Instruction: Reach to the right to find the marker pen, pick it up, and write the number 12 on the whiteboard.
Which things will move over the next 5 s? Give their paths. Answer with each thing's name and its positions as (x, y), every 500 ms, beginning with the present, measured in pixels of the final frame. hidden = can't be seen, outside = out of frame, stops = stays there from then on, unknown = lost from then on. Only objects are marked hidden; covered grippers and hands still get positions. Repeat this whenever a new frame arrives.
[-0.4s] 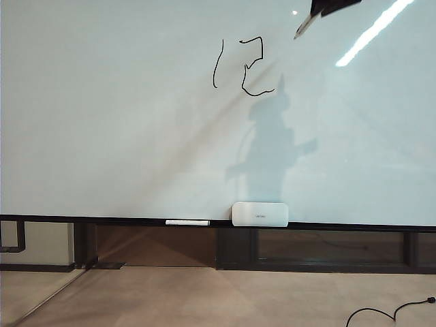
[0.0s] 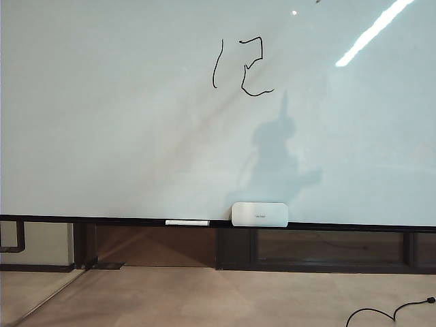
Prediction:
white marker with black tip: (318, 1) hidden hidden hidden hidden hidden (424, 33) (416, 69) (409, 108) (408, 127) (410, 137)

